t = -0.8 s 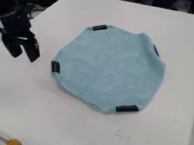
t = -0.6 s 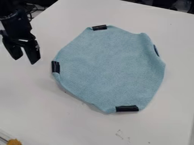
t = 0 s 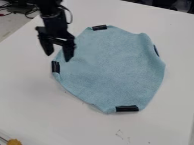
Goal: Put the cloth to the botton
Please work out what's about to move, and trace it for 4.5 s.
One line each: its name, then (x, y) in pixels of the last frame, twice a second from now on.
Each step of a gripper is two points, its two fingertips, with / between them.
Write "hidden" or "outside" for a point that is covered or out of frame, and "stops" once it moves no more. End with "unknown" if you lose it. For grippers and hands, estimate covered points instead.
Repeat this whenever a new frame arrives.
light blue cloth: (110, 68) (110, 68) (110, 68) (110, 68) (109, 69) (101, 73) (88, 80) (77, 84) (73, 87) (73, 87)
black robot gripper: (49, 55)/(67, 62) (84, 55)/(101, 63) (97, 59)/(113, 66) (93, 62)/(109, 69) (91, 63)/(106, 70) (82, 68)/(97, 75) (68, 74)/(84, 81) (58, 79)/(74, 86) (57, 75)/(74, 82) (66, 60)/(83, 69)

